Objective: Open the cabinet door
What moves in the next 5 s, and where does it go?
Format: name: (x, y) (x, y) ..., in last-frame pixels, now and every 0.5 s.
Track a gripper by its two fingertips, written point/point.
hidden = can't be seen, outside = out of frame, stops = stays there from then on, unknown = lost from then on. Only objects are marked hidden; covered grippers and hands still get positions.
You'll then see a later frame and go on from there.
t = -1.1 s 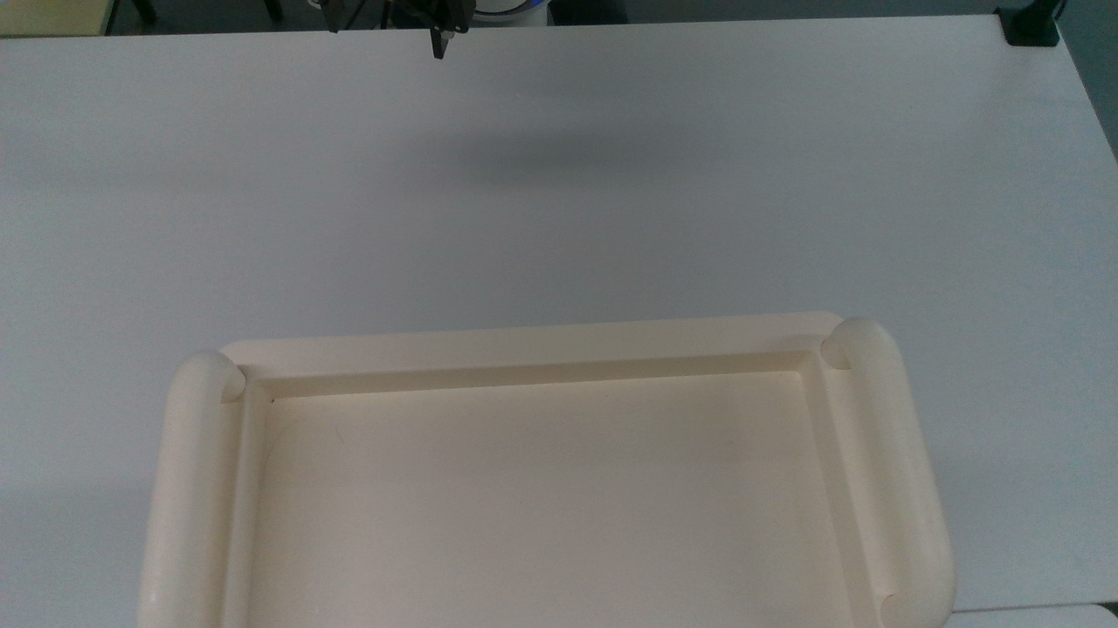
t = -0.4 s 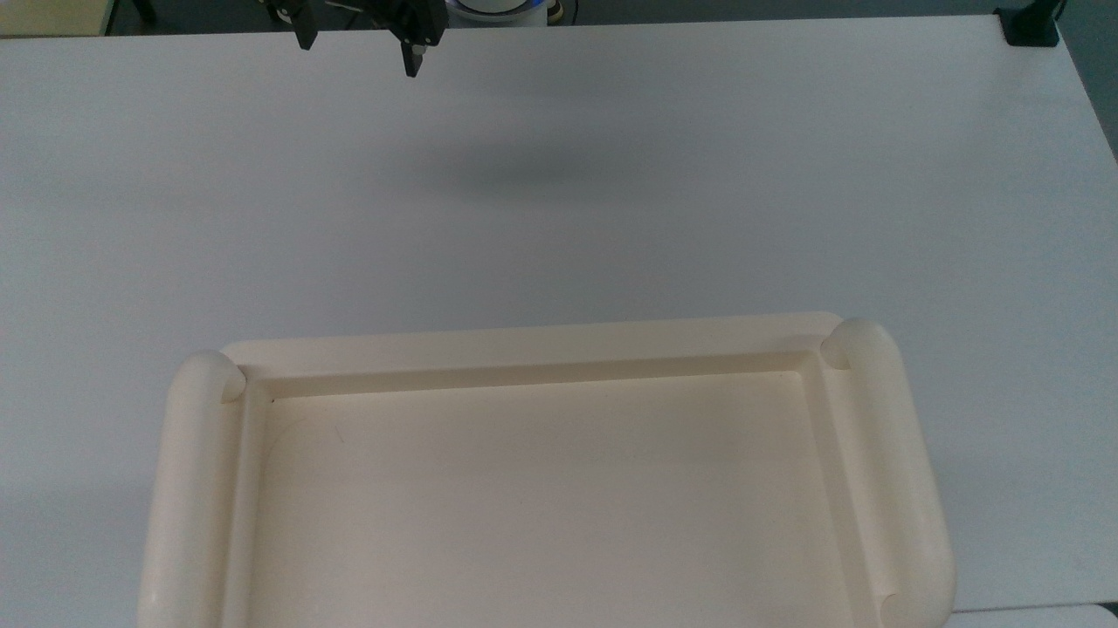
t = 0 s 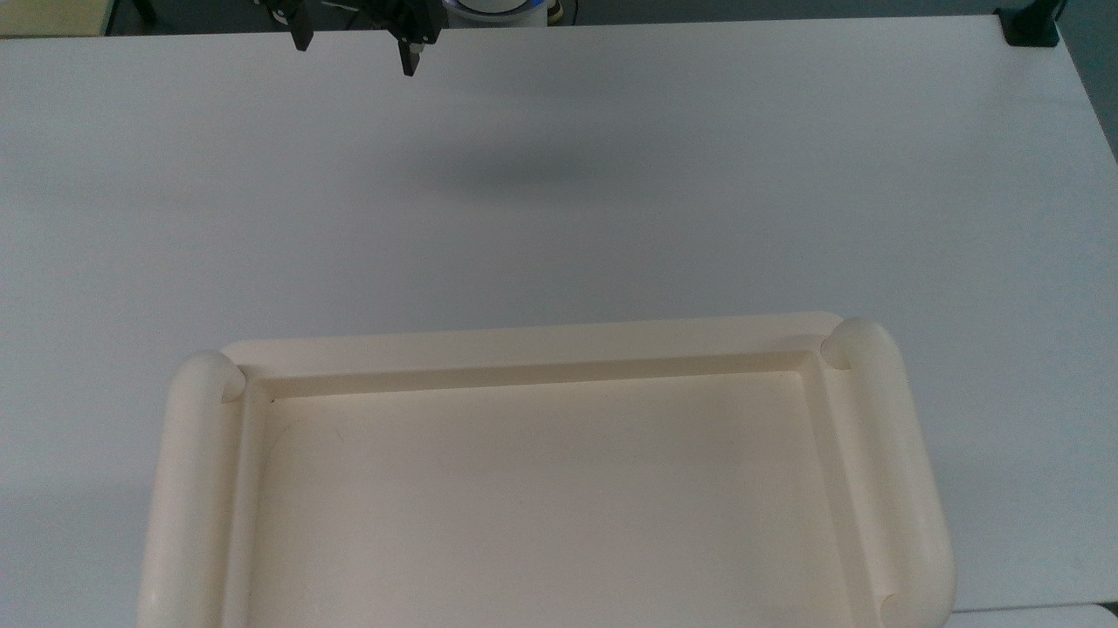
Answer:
gripper: (315, 48)/(411, 71) (373, 65)/(472, 74) (526, 166)/(619, 162) (641, 294)/(739, 294) (629, 371)/(713, 376) (664, 374)/(728, 377) (669, 377)/(728, 380) (692, 377)/(749, 378) (677, 380)/(730, 383) (677, 382)/(726, 384) (698, 383)/(718, 384)

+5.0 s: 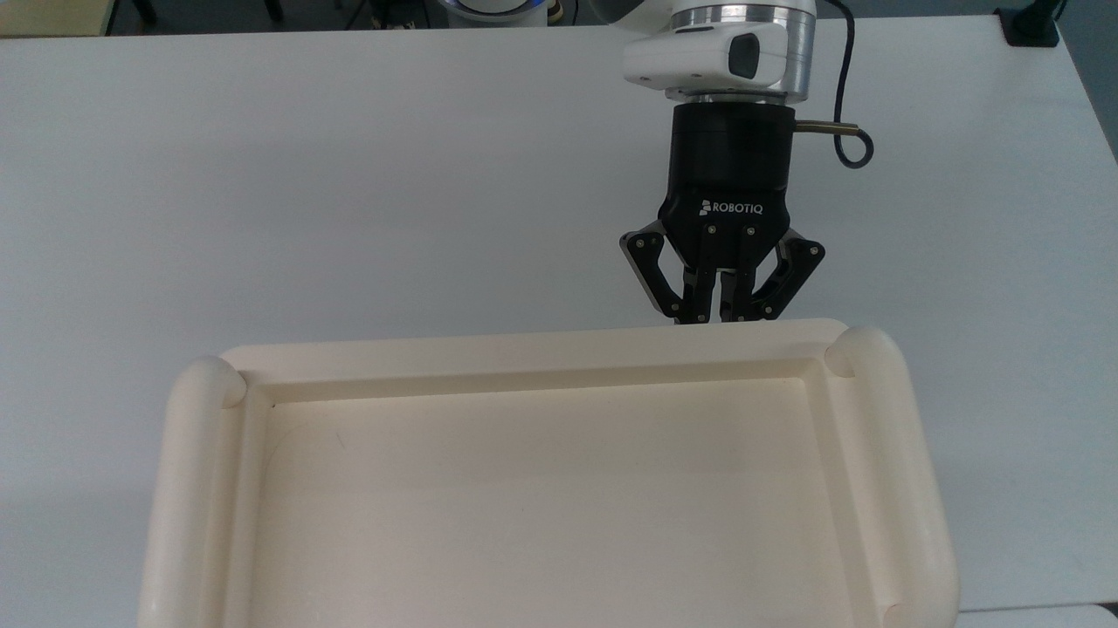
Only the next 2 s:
cream cabinet door: hidden hidden (511, 340) (402, 269) (309, 260)
gripper: (698, 384)/(718, 385) (690, 348)/(710, 349) (634, 244)/(657, 245) (420, 39)/(482, 43) (352, 6)/(451, 15)

